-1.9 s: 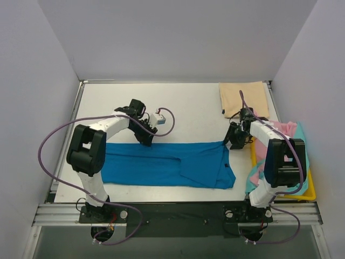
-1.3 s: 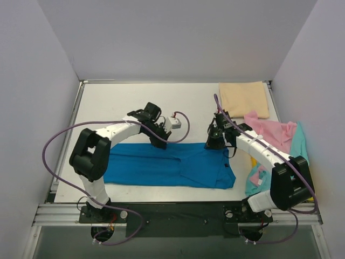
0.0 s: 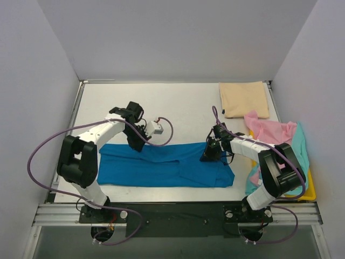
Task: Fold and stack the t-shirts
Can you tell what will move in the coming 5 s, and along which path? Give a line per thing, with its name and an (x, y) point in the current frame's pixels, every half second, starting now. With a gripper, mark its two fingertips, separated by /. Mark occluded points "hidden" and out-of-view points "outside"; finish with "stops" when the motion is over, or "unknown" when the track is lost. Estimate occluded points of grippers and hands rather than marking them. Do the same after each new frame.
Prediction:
blue t-shirt: (167, 166) (167, 165) (169, 165) (170, 165) (170, 166) (164, 151) (164, 150) (159, 144) (163, 140) (168, 141) (171, 135)
robot's left gripper: (141, 152)/(141, 152) (130, 159)/(130, 159) (120, 162)/(120, 162) (116, 161)/(116, 161) (113, 164)/(113, 164) (114, 152)/(115, 152) (113, 157)/(113, 157) (115, 153)/(117, 154) (129, 167)/(130, 169) (141, 173)/(141, 176) (137, 160)/(139, 168)
robot's right gripper: (201, 159)/(202, 160) (202, 158)/(204, 159) (205, 157)/(206, 158) (213, 149)/(215, 150) (218, 162)/(220, 163) (202, 110)/(204, 110) (216, 135)/(218, 135) (204, 119)/(206, 120) (198, 95)/(199, 97) (202, 96)/(207, 101) (193, 103)/(194, 104)

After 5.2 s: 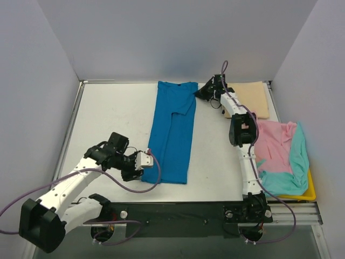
blue t-shirt: (172, 132) (175, 130) (175, 130) (178, 130) (180, 130) (181, 130) (181, 130) (181, 130) (181, 130) (180, 131) (181, 133)
robot's left gripper: (141, 168)/(141, 178) (146, 171)/(146, 180) (144, 176)/(144, 187) (145, 175)/(145, 186) (149, 173)/(148, 186) (155, 173)/(154, 187) (158, 172)/(156, 185) (165, 175)/(160, 190) (165, 176)/(160, 187) (164, 181)/(164, 181) (161, 176)/(161, 176)
robot's right gripper: (194, 93)/(195, 95) (198, 93)/(205, 99) (156, 137)/(158, 137) (170, 147)/(171, 147) (177, 150)/(179, 150) (181, 152)/(183, 152) (173, 170)/(174, 170) (182, 171)/(184, 171) (198, 175)/(207, 177) (200, 178)/(202, 178) (201, 184)/(203, 184)

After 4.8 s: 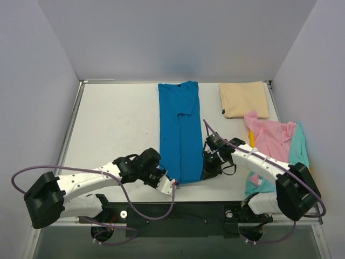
blue t-shirt: (180, 133) (182, 132) (183, 126) (183, 123) (183, 123) (183, 123) (183, 123) (184, 123) (184, 122) (183, 122) (181, 141)
robot's left gripper: (164, 181)/(164, 181) (161, 163)/(161, 163) (167, 133)/(167, 133) (167, 124)/(167, 124) (165, 115)/(168, 123) (166, 126)/(167, 131) (170, 156)/(168, 164) (170, 150)/(169, 157) (164, 149)/(163, 155) (165, 153)/(165, 153) (154, 167)/(154, 167)
robot's right gripper: (201, 179)/(203, 179) (201, 166)/(203, 167) (203, 136)/(205, 137) (201, 128)/(202, 129) (201, 125)/(207, 128) (204, 133)/(211, 135) (202, 156)/(210, 160) (201, 154)/(206, 157) (202, 153)/(204, 154) (203, 153)/(204, 154) (202, 172)/(204, 172)

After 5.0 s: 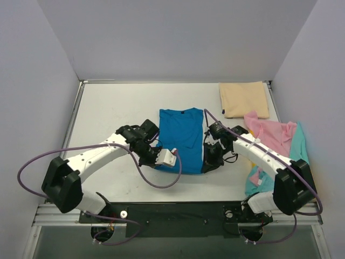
blue t-shirt: (181, 141) (176, 159) (176, 155) (178, 148) (179, 143) (181, 139) (181, 139) (184, 135) (185, 130) stops
robot's left gripper: (155, 167)/(155, 167) (147, 178)/(147, 178) (151, 144)/(151, 144) (155, 133)/(155, 133) (156, 129)/(156, 129) (156, 117)/(158, 120) (163, 125)/(163, 125) (164, 124)/(164, 124) (164, 112)/(165, 113) (172, 141)/(172, 141) (169, 139)/(170, 140)
robot's right gripper: (202, 171)/(204, 172) (198, 184)/(200, 184) (200, 145)/(202, 145) (199, 131)/(201, 132) (197, 127)/(199, 128) (205, 119)/(211, 122) (195, 126)/(197, 126) (196, 119)/(198, 120) (203, 117)/(205, 118) (202, 147)/(203, 148) (207, 144)/(212, 147)

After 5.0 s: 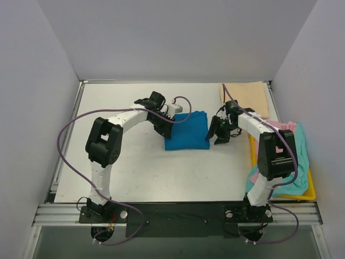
blue t-shirt: (187, 131) (187, 131) (188, 130) (205, 114) (219, 104) (226, 99) (234, 96) (240, 95) (243, 96) stops
robot's left gripper: (169, 137)/(170, 138) (166, 135)/(168, 136) (165, 135)/(167, 136) (153, 122)/(157, 124) (153, 123)/(157, 125) (152, 123)/(156, 125) (152, 123)/(156, 126) (152, 124)/(156, 126) (151, 125)/(155, 127) (151, 125)/(155, 128) (136, 120)/(140, 124)
robot's right gripper: (206, 139)/(214, 143) (199, 124)/(208, 128) (199, 128)/(200, 129) (214, 103)/(216, 103) (227, 92)/(230, 92) (232, 87)/(234, 86) (243, 83)/(245, 83) (252, 84)/(255, 84) (255, 86)/(257, 86) (268, 85)/(281, 84) (240, 91)/(258, 90)

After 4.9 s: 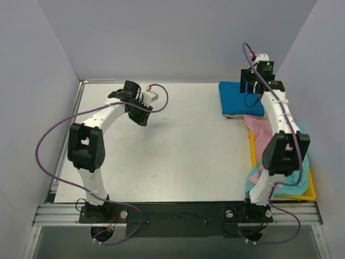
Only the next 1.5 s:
robot's left gripper: (142, 122)/(146, 125) (117, 136)/(124, 138) (108, 145)/(116, 146) (105, 142)/(114, 143)
robot's right gripper: (244, 88)/(261, 87) (227, 135)/(245, 135) (231, 145)/(249, 147) (230, 145)/(248, 147)

